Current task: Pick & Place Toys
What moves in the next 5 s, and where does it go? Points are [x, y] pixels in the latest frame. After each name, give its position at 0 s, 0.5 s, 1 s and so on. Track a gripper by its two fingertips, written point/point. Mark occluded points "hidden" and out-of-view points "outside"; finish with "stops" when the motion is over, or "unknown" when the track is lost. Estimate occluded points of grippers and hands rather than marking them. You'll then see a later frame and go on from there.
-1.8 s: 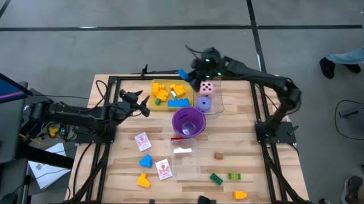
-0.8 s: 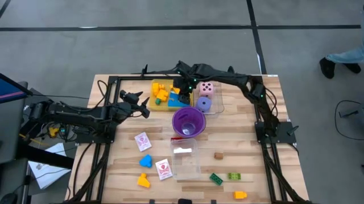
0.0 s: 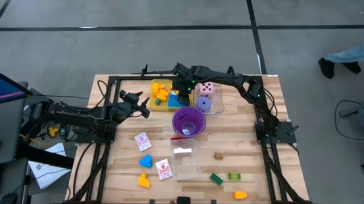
robot's left gripper: [143, 92]/[149, 97] [143, 92]/[150, 97] [143, 92]/[150, 97] [144, 92]/[150, 97] [145, 93]/[151, 98] [146, 94]/[152, 99] [147, 94]/[152, 99] [149, 94]/[154, 99] [156, 106]/[159, 112] [164, 131]/[166, 138] [170, 137]/[170, 137]
robot's right gripper: [178, 100]/[178, 96] [179, 101]/[179, 96] [179, 101]/[179, 96] [178, 95]/[178, 90] [192, 100]/[192, 95] [207, 115]/[207, 111] [215, 130]/[216, 125] [219, 127]/[220, 122] [223, 127]/[224, 121] stops

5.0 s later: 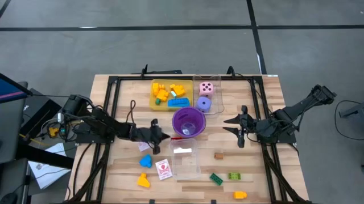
red toy block: [177, 139] [177, 139] [177, 139] [173, 140] [162, 140] [158, 141] [158, 141] [158, 141] [158, 141] [158, 140] [157, 127]
robot's left gripper: [170, 137]/[170, 137] [172, 139]/[172, 139] [175, 141]/[175, 141] [171, 141]/[171, 141] [159, 140]/[159, 140] [159, 138]/[159, 138] [161, 133]/[161, 142] [160, 135]/[160, 146] [160, 135]/[159, 146] [160, 137]/[160, 144] [160, 133]/[161, 138]

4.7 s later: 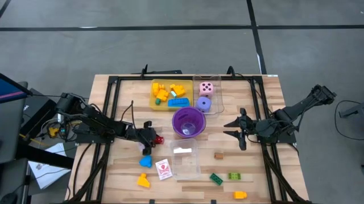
red toy block: [158, 140] [157, 119] [155, 97] [165, 91] [174, 86] [178, 83] [179, 85] [180, 87] [181, 89] [184, 87] [186, 86]
robot's left gripper: [160, 138]/[160, 143] [161, 126]/[162, 131] [156, 94]/[159, 99] [163, 92]/[166, 97] [176, 81]/[178, 86] [179, 81]/[179, 86] [181, 82]/[181, 87] [182, 87]/[181, 91] [182, 86]/[182, 91] [184, 83]/[184, 90] [180, 82]/[180, 88]

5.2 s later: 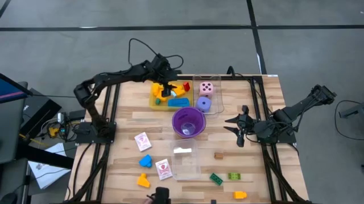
robot's left gripper: [177, 81]/[177, 88] [166, 89]/[166, 95] [164, 94]/[162, 102] [160, 103]/[158, 112] [156, 112]/[153, 124] [148, 130]/[142, 140] [145, 136]/[136, 143] [147, 135]/[138, 141] [150, 130]/[139, 140] [148, 137]/[136, 144] [150, 138]/[138, 145]

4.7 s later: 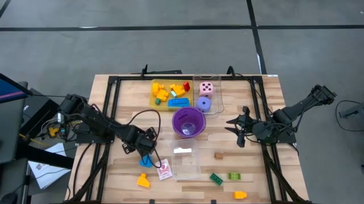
pink playing card box: hidden hidden hidden hidden hidden hidden [152, 132] [159, 137] [162, 137] [160, 140] [158, 142]
robot's left gripper: [149, 137]/[138, 144] [149, 139]/[138, 146] [146, 139]/[135, 146] [147, 139]/[135, 147] [145, 139]/[136, 146] [144, 136]/[138, 145] [150, 126]/[147, 138] [160, 134]/[156, 145] [168, 134]/[160, 145] [164, 141]/[154, 150] [163, 142]/[152, 151]
robot's right gripper: [225, 128]/[226, 123] [225, 129]/[226, 124] [225, 129]/[226, 124] [225, 129]/[226, 124] [225, 129]/[226, 124] [225, 129]/[226, 124] [225, 128]/[226, 123] [216, 131]/[217, 124] [201, 140]/[201, 128] [178, 143]/[176, 131] [163, 147]/[158, 135]

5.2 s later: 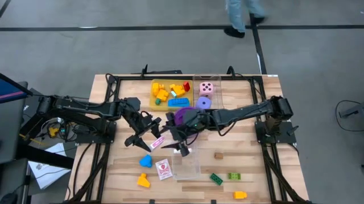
pink playing card box: [157, 143] [157, 143] [164, 142] [178, 147] [186, 150] [184, 150] [183, 157] [183, 163] [184, 162] [185, 161] [187, 160]
robot's left gripper: [162, 143]/[151, 152] [162, 143]/[151, 152] [163, 140]/[153, 150] [161, 134]/[153, 143] [154, 95]/[155, 107] [150, 83]/[154, 95] [155, 87]/[159, 98] [157, 89]/[160, 101] stops
robot's right gripper: [161, 148]/[157, 136] [161, 145]/[158, 138] [164, 142]/[163, 139] [185, 148]/[184, 146] [189, 148]/[188, 145] [186, 156]/[186, 153] [185, 162]/[185, 159] [186, 163]/[186, 160] [188, 162]/[188, 160] [187, 158]/[187, 156] [187, 160]/[187, 155]

